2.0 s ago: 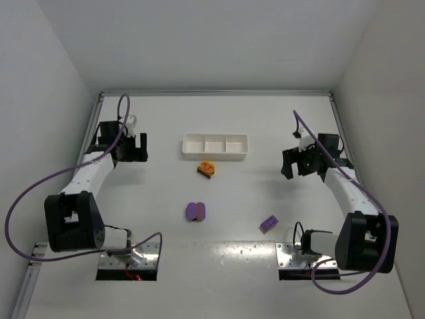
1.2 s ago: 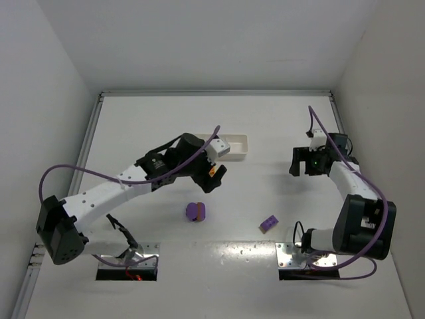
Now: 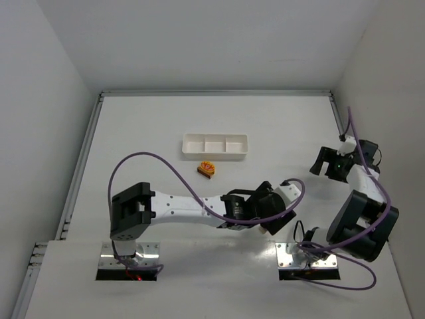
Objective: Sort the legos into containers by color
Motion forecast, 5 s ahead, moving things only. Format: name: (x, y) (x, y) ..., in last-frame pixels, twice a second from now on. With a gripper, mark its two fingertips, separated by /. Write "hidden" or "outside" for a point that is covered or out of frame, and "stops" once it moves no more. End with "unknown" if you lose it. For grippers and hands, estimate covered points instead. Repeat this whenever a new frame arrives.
small purple rectangular brick: (269, 223) hidden hidden hidden hidden hidden hidden (214, 142) (220, 146) (227, 148) (232, 151)
flat yellow brick: (269, 225) hidden hidden hidden hidden hidden hidden (217, 146) (223, 150) (230, 152) (234, 154)
robot's left gripper: (266, 202)/(281, 221) (271, 211)/(283, 226) (269, 216)/(281, 231) (269, 219)/(276, 229) (266, 215)/(274, 226) (268, 215)/(274, 222) (263, 178)/(269, 185) (213, 141)/(218, 144) (230, 148)/(231, 149) (234, 146)/(234, 147) (232, 151)/(233, 151)
robot's right gripper: (311, 170)/(331, 176) (314, 169)/(334, 176) (316, 169)/(335, 176) (316, 169)/(335, 176) (315, 169)/(334, 177) (314, 170)/(333, 177) (303, 169)/(317, 172) (285, 161)/(287, 159) (246, 162)/(243, 158) (240, 162)/(236, 158) (237, 159)/(234, 155)

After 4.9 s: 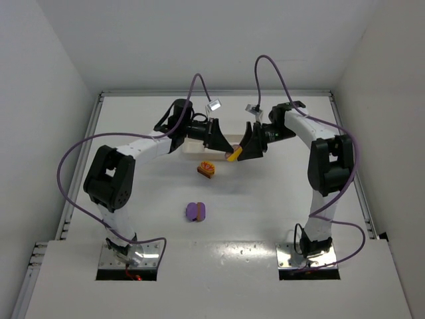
small purple rectangular brick: (232, 151) (233, 153) (217, 142) (194, 129) (188, 133) (191, 140) hidden (192, 146) stops
flat yellow brick: (234, 154) (234, 156) (234, 159) (233, 159) (221, 141) (223, 135) (219, 134) (216, 137) (213, 141) (215, 142) (219, 147)
robot's left gripper: (232, 150)/(234, 151) (234, 152)/(235, 153) (230, 151)/(232, 152) (190, 127)/(195, 128) (179, 131)/(186, 132) (186, 141)/(193, 143) (191, 141)/(198, 142) (190, 142)/(199, 143) (179, 132)/(194, 134) (156, 120)/(172, 119) (157, 123)/(173, 122)
robot's right gripper: (238, 159)/(234, 154) (237, 159)/(235, 157) (236, 160)/(234, 158) (237, 162)/(235, 160) (224, 145)/(226, 143) (225, 134)/(231, 133) (221, 131)/(227, 130) (218, 135)/(224, 133) (214, 141)/(219, 139) (215, 143)/(221, 141) (214, 144)/(226, 139)

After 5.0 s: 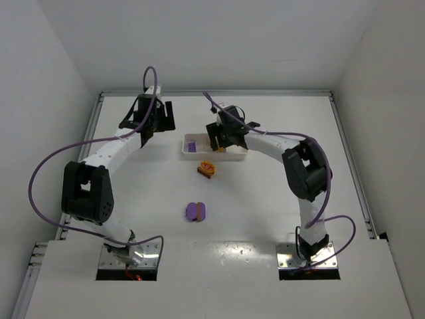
thin curved purple brick: (203, 211) (203, 211) (203, 211) (203, 211) (203, 211) (203, 211) (203, 211) (208, 199) (216, 181) hidden hidden
robot's left gripper: (157, 123)/(173, 122) (173, 142)/(185, 149) (188, 197)/(189, 213) (192, 202)/(192, 222) (189, 201)/(189, 221) (192, 203)/(192, 223) (194, 206)/(194, 222) (197, 192)/(200, 208) (206, 175)/(212, 190) (212, 171)/(218, 187) (212, 171)/(218, 186)
robot's right gripper: (213, 145)/(226, 140) (215, 135)/(229, 127) (251, 153)/(265, 145) (263, 149)/(277, 142) (263, 151)/(276, 145) (263, 152)/(276, 146) (262, 152)/(276, 146) (249, 159)/(257, 157) (233, 166)/(237, 166) (224, 173)/(228, 172) (222, 176)/(223, 175)

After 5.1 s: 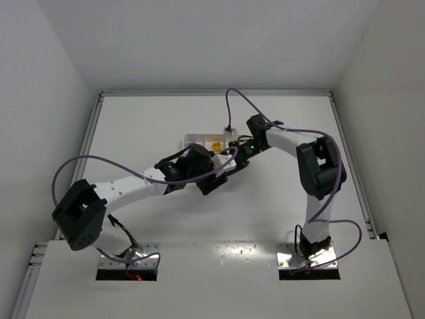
robot's left gripper: (211, 171)/(218, 186) (206, 173)/(213, 188) (191, 155)/(202, 167) (188, 135)/(201, 143) (185, 139)/(197, 146) (188, 135)/(204, 144) (219, 155)/(222, 163) (226, 163)/(228, 171) (232, 166)/(233, 171) stops
robot's right gripper: (223, 176)/(224, 176) (228, 171)/(229, 171) (237, 163)/(238, 162) (242, 159)/(243, 159) (243, 158)/(244, 158) (243, 158)/(244, 158) (242, 157)/(242, 157) (241, 159)/(240, 159) (235, 163)/(235, 163) (235, 164)/(235, 164) (234, 167)/(234, 166)

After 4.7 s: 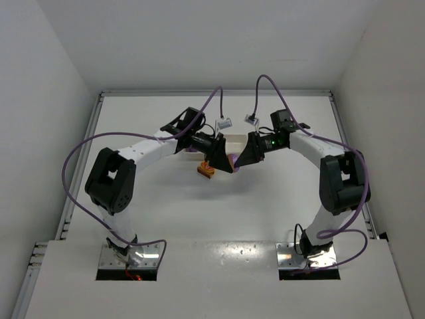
robot's right gripper: (234, 165)/(234, 164) (234, 167)/(234, 165) (241, 163)/(241, 162) (246, 159)/(247, 158) (239, 165)/(240, 164) (237, 166)/(237, 165) (237, 167)/(237, 166) (236, 168)/(237, 167) stops

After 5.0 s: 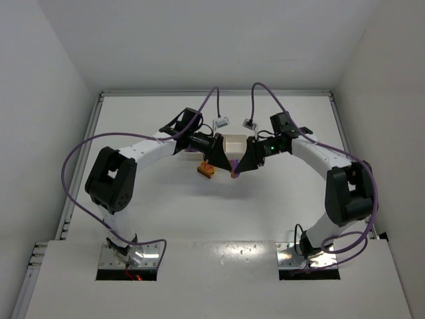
flat brown brick: (232, 169) (231, 177) (227, 166) (234, 147) (237, 142) (236, 148) stops
thin curved purple brick: (235, 168) (247, 158) (261, 150) (271, 145) (274, 144) (270, 145) (232, 139) (201, 135) (193, 137) (190, 142) (188, 144)
robot's left gripper: (231, 167)/(232, 169) (230, 173)/(231, 176) (226, 168)/(228, 172) (232, 140)/(237, 144) (234, 139)/(239, 143) (232, 137)/(242, 143) (163, 90)/(183, 91) (135, 109)/(154, 107) (137, 111)/(156, 109) stops
robot's right gripper: (235, 170)/(236, 168) (244, 162)/(245, 160) (257, 154)/(259, 152) (270, 147)/(274, 146) (272, 147)/(275, 146) (271, 147)/(274, 145) (230, 147)/(232, 145) (200, 136)/(203, 134) (189, 143)/(192, 141) (188, 147)/(191, 146) (186, 147)/(195, 141)

